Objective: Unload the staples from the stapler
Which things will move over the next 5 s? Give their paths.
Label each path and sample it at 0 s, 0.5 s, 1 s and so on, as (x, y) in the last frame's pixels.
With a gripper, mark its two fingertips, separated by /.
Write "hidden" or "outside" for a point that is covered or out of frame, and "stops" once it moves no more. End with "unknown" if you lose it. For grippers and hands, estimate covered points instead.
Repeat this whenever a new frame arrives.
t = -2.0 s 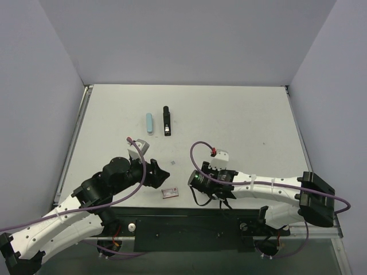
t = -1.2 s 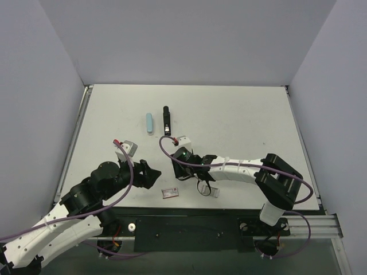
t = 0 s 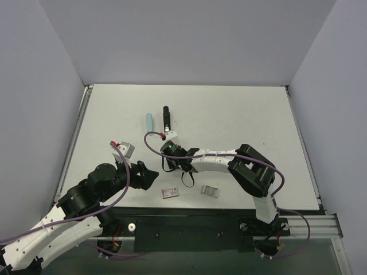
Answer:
robot's right gripper: (171, 162)/(175, 160) (172, 164)/(175, 163) (190, 167)/(193, 167) (208, 178)/(211, 178) (210, 182)/(213, 183) (210, 186)/(213, 186) (208, 186)/(211, 187) stops

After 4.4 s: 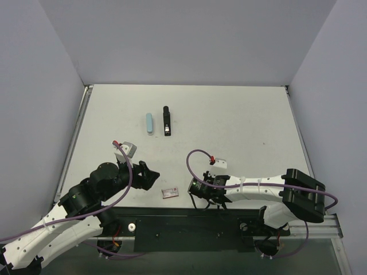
robot's left gripper: (144, 167)/(159, 173) (144, 167)/(159, 173) (144, 167)/(159, 173) (144, 167)/(159, 173) (144, 168)/(159, 173) (144, 168)/(159, 173) (145, 168)/(159, 174) (145, 168)/(159, 174) (145, 168)/(160, 174) (148, 172)/(161, 177) (156, 184)/(156, 184)
robot's right gripper: (207, 188)/(210, 189) (206, 188)/(211, 189) (206, 187)/(211, 188) (209, 186)/(211, 187) (210, 187)/(211, 187) (210, 188)/(212, 189) (210, 188)/(212, 189) (210, 188)/(212, 189) (212, 186)/(215, 186) (224, 190)/(228, 192) (225, 191)/(231, 193)

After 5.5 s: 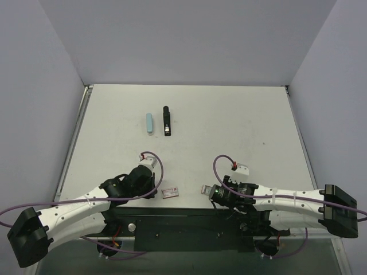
robot's right gripper: (222, 192)/(228, 193) (220, 194)/(225, 195) (217, 193)/(222, 194) (216, 191)/(220, 192) (216, 191)/(220, 192) (217, 192)/(221, 193) (216, 191)/(220, 193) (214, 191)/(218, 192) (213, 191)/(217, 192) (213, 191)/(215, 192) (211, 190)/(213, 190)

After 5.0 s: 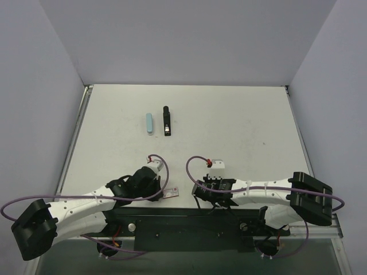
robot's right gripper: (210, 190)/(212, 190) (199, 189)/(201, 188) (195, 188)/(197, 188) (192, 187)/(194, 187) (188, 187)/(190, 187) (186, 188)/(188, 188) (187, 186)/(192, 185) (193, 185)/(195, 184) (190, 186)/(192, 185) (189, 187)/(191, 186) (188, 187)/(189, 187)

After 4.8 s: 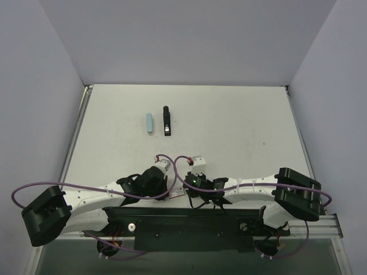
robot's left gripper: (167, 194)/(167, 194) (168, 194)/(168, 194) (168, 194)/(168, 194) (169, 194)/(169, 194) (170, 194)/(170, 194) (171, 194)/(171, 194) (168, 194)/(168, 194) (162, 184)/(169, 186) (152, 170)/(169, 175) (147, 162)/(165, 167) (145, 156)/(163, 161)
robot's right gripper: (188, 187)/(190, 187) (186, 187)/(187, 187) (182, 188)/(184, 188) (187, 188)/(188, 187) (190, 188)/(192, 188) (186, 189)/(188, 188) (193, 184)/(195, 184) (202, 177)/(217, 175) (211, 172)/(234, 170) (218, 166)/(243, 165) (225, 160)/(251, 159)

